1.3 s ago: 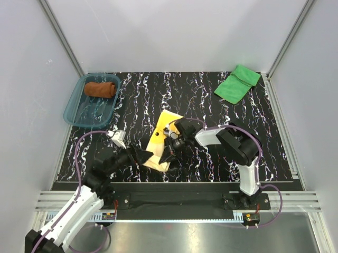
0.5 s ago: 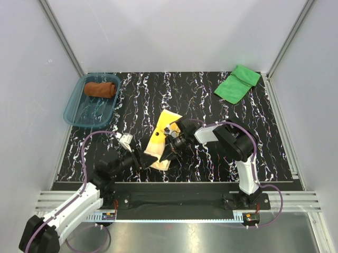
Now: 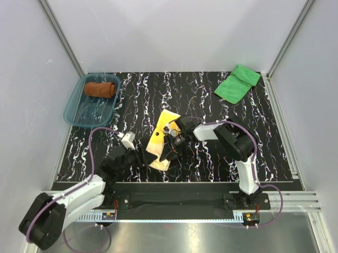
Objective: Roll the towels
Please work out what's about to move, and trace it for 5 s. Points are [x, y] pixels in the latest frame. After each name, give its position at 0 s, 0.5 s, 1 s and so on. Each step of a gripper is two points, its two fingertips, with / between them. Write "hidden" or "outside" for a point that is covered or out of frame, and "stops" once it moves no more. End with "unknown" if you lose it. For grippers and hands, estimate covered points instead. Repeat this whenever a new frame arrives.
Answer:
yellow towel: [164, 140] [163, 139] [163, 138] [162, 137] [162, 135] [161, 136] [160, 136] stops
robot's left gripper: [149, 156]/[157, 156] [149, 155]/[156, 154] [143, 152]/[152, 149] [144, 150]/[153, 147] [142, 149]/[151, 146] [139, 151]/[150, 148] [142, 151]/[152, 148] [140, 152]/[151, 149] [136, 149]/[149, 143] [136, 162]/[146, 155] [141, 158]/[144, 156]
robot's right gripper: [161, 161]/[163, 163] [174, 144]/[182, 146] [163, 158]/[170, 152] [150, 154]/[153, 151] [149, 152]/[150, 151] [149, 155]/[149, 155] [151, 166]/[151, 166] [152, 157]/[152, 157] [156, 154]/[156, 154] stops

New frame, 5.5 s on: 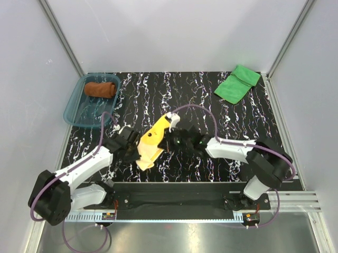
yellow towel: [156, 141] [156, 143] [158, 146] [164, 153] [164, 152] [164, 152] [171, 151] [181, 149] [183, 149] [181, 146] [172, 143]
robot's left gripper: [137, 159]/[139, 158] [134, 159]/[136, 158] [132, 158]/[134, 158] [135, 155]/[136, 155] [139, 151]/[140, 152] [141, 153]/[143, 154] [144, 150]/[156, 153] [145, 147]/[163, 145] [158, 153]/[171, 150] [156, 149]/[157, 149] [144, 138]/[146, 138]
robot's right gripper: [159, 146]/[159, 146] [161, 140]/[161, 140] [168, 147]/[168, 147] [176, 155]/[176, 155] [182, 156]/[182, 156] [168, 161]/[168, 161] [171, 161]/[171, 161] [181, 155]/[181, 155] [188, 152]/[188, 152] [191, 154]/[191, 154] [192, 158]/[192, 158]

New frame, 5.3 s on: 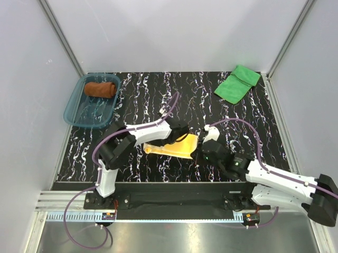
yellow towel: [172, 144] [174, 142] [174, 144] [175, 144] [178, 144] [181, 143] [181, 143] [180, 142] [184, 142] [188, 142] [191, 142]
robot's left gripper: [147, 141]/[148, 142] [155, 144]/[160, 145] [151, 139]/[169, 142] [136, 140]/[153, 138] [144, 145]/[161, 143] [157, 145]/[172, 144] [166, 143]/[168, 143] [166, 139]/[168, 140] [170, 139]/[175, 143] [177, 139]/[182, 143] [183, 140]/[191, 148]
robot's right gripper: [191, 154]/[191, 154] [201, 154]/[201, 154] [207, 156]/[207, 156] [207, 156]/[207, 156] [206, 156]/[206, 156] [206, 157]/[206, 157] [206, 156]/[206, 156] [207, 156]/[207, 156] [212, 154]/[212, 154] [227, 147]/[227, 147] [234, 145]/[234, 145]

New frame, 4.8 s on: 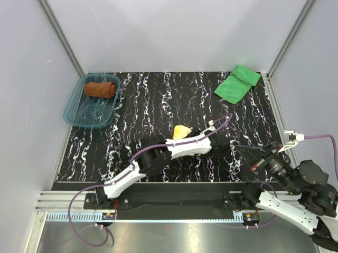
yellow towel: [190, 142] [192, 143] [193, 143] [193, 143] [194, 143] [181, 138] [178, 137] [180, 136] [180, 135] [180, 135] [186, 138]
robot's left gripper: [180, 141]/[186, 145] [184, 136]/[197, 145] [158, 129]/[175, 130] [172, 143]/[185, 142] [181, 142]/[187, 141] [174, 136]/[175, 136] [172, 137]/[173, 137] [173, 132]/[187, 140] [149, 113]/[167, 113] [149, 134]/[163, 133] [169, 131]/[183, 133]
robot's right gripper: [234, 145]/[234, 145] [232, 145]/[232, 145] [230, 144]/[230, 144] [225, 146]/[225, 146] [224, 147]/[224, 147] [227, 148]/[227, 148] [228, 149]/[228, 149] [229, 151]/[229, 151] [228, 152]/[228, 152] [225, 152]/[225, 152] [225, 152]/[225, 152]

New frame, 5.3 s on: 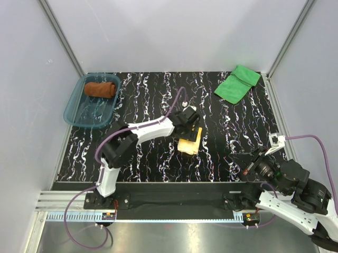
yellow towel: [190, 139] [190, 139] [183, 137] [130, 86] [101, 94] [94, 92] [100, 100] [100, 101] [100, 101] [99, 103] [95, 103]
robot's left gripper: [179, 135]/[193, 138] [182, 138]/[192, 140] [180, 136]/[183, 135] [128, 88]/[129, 86] [99, 97]/[99, 95] [94, 94]/[94, 92] [99, 108]/[99, 97] [99, 114]/[98, 102] [87, 94]/[87, 80] [93, 93]/[97, 82] [87, 102]/[91, 90]
robot's right gripper: [228, 153]/[228, 153] [227, 154]/[227, 154] [225, 153]/[225, 153] [220, 150]/[220, 150] [217, 150]/[217, 150] [218, 151]/[218, 151] [213, 149]/[213, 149] [213, 149]/[213, 149] [204, 139]/[204, 139] [205, 127]/[205, 127] [204, 130]/[204, 130]

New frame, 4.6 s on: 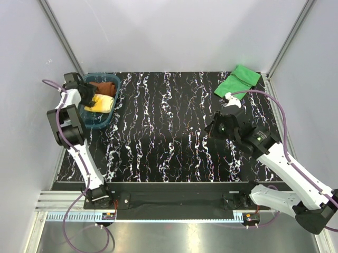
robot's left gripper: [94, 102]/[98, 91] [87, 99]/[91, 88] [94, 69]/[99, 55] [146, 111]/[158, 105] [138, 125]/[152, 122] [132, 130]/[147, 129] stops
robot's right gripper: [205, 128]/[205, 128] [205, 130]/[205, 130] [208, 108]/[222, 115] [217, 92]/[229, 99] [231, 99]/[238, 102] [231, 103]/[238, 106] [230, 101]/[234, 104] [231, 102]/[231, 102] [231, 97]/[235, 100] [230, 96]/[236, 100] [229, 100]/[233, 103]

